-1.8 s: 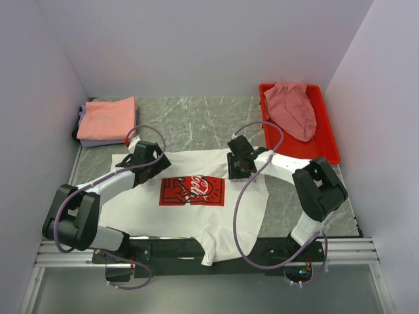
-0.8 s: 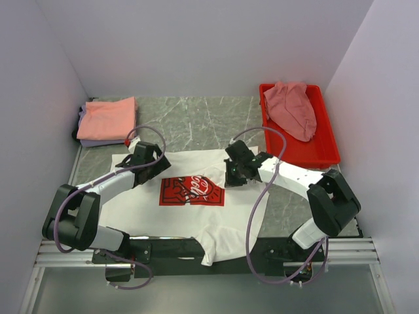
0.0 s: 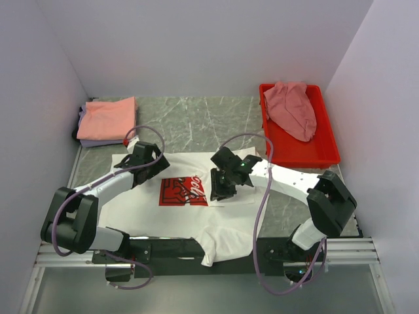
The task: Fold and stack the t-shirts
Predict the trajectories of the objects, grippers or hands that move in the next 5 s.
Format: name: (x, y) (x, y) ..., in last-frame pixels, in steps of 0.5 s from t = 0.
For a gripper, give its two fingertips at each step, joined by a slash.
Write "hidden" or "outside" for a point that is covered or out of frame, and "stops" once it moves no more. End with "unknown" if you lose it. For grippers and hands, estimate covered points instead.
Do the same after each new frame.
robot's left gripper: (149, 175)/(167, 164) (147, 170)/(164, 158) (137, 166)/(153, 153) (138, 156)/(153, 143) (135, 156)/(150, 143) (119, 191)/(130, 170) (128, 221)/(135, 199) (124, 221)/(131, 198) (125, 225)/(129, 203) (127, 218)/(128, 208) (128, 212)/(128, 212)
robot's right gripper: (211, 199)/(216, 199) (226, 172)/(243, 174) (229, 157)/(245, 160) (234, 148)/(251, 152) (232, 143)/(249, 146) (228, 131)/(246, 133) (227, 137)/(244, 139) (226, 140)/(243, 142) (225, 141)/(242, 142) (226, 142)/(243, 143) (227, 149)/(244, 151)

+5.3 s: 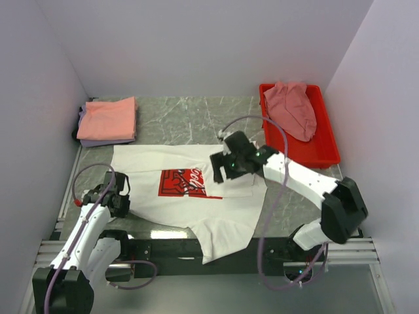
white t-shirt with red print: (190, 191) (190, 191) (190, 190) (190, 190) (190, 188) (189, 182) (188, 177) (187, 174) (186, 172) stops
robot's left gripper: (127, 209)/(127, 209) (128, 204)/(128, 204) (128, 203)/(128, 203) (128, 203)/(128, 203) (128, 203)/(128, 203) (128, 197)/(128, 197) (130, 190)/(130, 190) (131, 183)/(131, 183) (132, 178)/(136, 173) (120, 176)/(133, 158) (123, 186)/(135, 168)
robot's right gripper: (215, 179)/(232, 173) (219, 240)/(230, 225) (219, 262)/(226, 244) (221, 254)/(222, 251) (222, 234)/(222, 234) (230, 209)/(230, 209) (233, 185)/(233, 185) (237, 167)/(237, 167) (238, 158)/(238, 158) (236, 150)/(247, 148) (230, 154)/(245, 151)

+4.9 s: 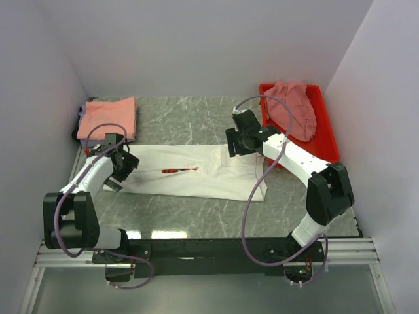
robot's left gripper: (122, 187)/(135, 168) (123, 186)/(135, 168) (122, 179)/(133, 162) (114, 161)/(125, 143) (110, 167)/(121, 147) (126, 169)/(137, 151) (125, 166)/(137, 149) (124, 167)/(135, 150) (122, 170)/(134, 153) (120, 173)/(133, 156) (125, 160)/(138, 143)
robot's right gripper: (232, 153)/(246, 150) (229, 157)/(243, 154) (229, 156)/(243, 153) (229, 156)/(243, 153) (229, 157)/(243, 154) (224, 166)/(236, 161) (221, 166)/(227, 163) (228, 160)/(228, 160) (240, 145)/(240, 145) (241, 141)/(250, 139) (231, 149)/(249, 148)

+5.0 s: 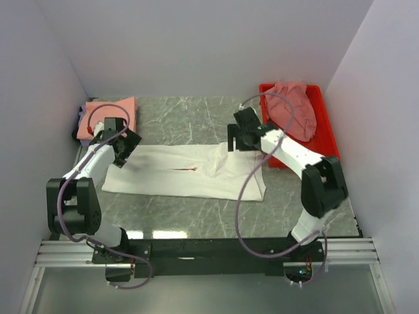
white t-shirt with red print: (185, 171) (185, 171) (187, 169) (188, 167) (189, 172) (190, 177) (192, 177) (199, 171) (206, 163) stops
robot's left gripper: (125, 160)/(138, 143) (138, 163)/(152, 148) (142, 180)/(155, 163) (155, 190)/(169, 174) (169, 208)/(184, 193) (160, 196)/(180, 184) (177, 205)/(198, 201) (200, 200)/(219, 197) (209, 192)/(229, 188) (179, 199)/(200, 193) (167, 221)/(186, 215)
robot's right gripper: (231, 149)/(249, 148) (223, 173)/(240, 176) (209, 142)/(225, 145) (197, 129)/(212, 132) (193, 127)/(207, 130) (197, 122)/(213, 121) (204, 165)/(222, 164) (207, 149)/(224, 150) (213, 135)/(229, 136) (221, 134)/(242, 134) (220, 203)/(240, 201)

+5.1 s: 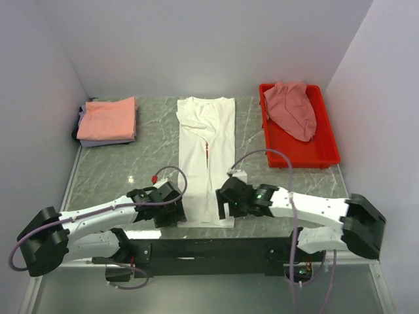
white t-shirt with red print: (206, 163) (206, 163) (206, 163) (206, 164) (205, 164) (206, 152) (206, 145) (206, 140) (206, 138) stops
robot's left gripper: (170, 224)/(185, 219) (179, 225)/(181, 224) (179, 225)/(179, 225) (176, 227)/(177, 227) (177, 225)/(177, 225) (181, 190)/(181, 190) (177, 161)/(177, 161) (180, 144)/(181, 144) (182, 138)/(182, 138) (183, 140)/(184, 139) (176, 141)/(192, 134)
robot's right gripper: (220, 214)/(240, 210) (219, 222)/(236, 218) (228, 225)/(240, 223) (233, 227)/(235, 227) (234, 228)/(234, 228) (233, 193)/(233, 193) (230, 159)/(230, 159) (231, 144)/(231, 144) (231, 137)/(231, 137) (231, 138)/(231, 138) (225, 132)/(238, 132)

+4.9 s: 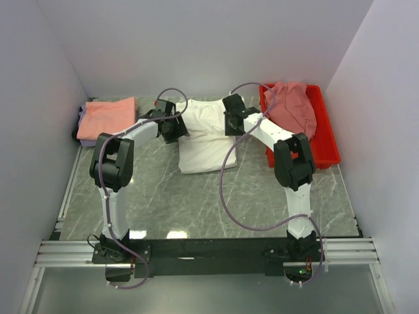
robot's left gripper: (178, 141)/(189, 135) (176, 140)/(193, 132) (181, 168)/(199, 161) (184, 163)/(201, 156) (185, 168)/(202, 161) (183, 173)/(200, 166) (171, 178)/(189, 170) (179, 181)/(181, 180) (180, 182)/(180, 182) (178, 185)/(178, 185) (180, 181)/(185, 179)
robot's right gripper: (229, 134)/(234, 134) (221, 139)/(236, 139) (202, 136)/(216, 135) (208, 155)/(221, 156) (212, 169)/(225, 170) (214, 172)/(227, 173) (222, 165)/(237, 166) (231, 172)/(247, 173) (230, 176)/(246, 177) (227, 176)/(239, 177) (230, 174)/(238, 175)

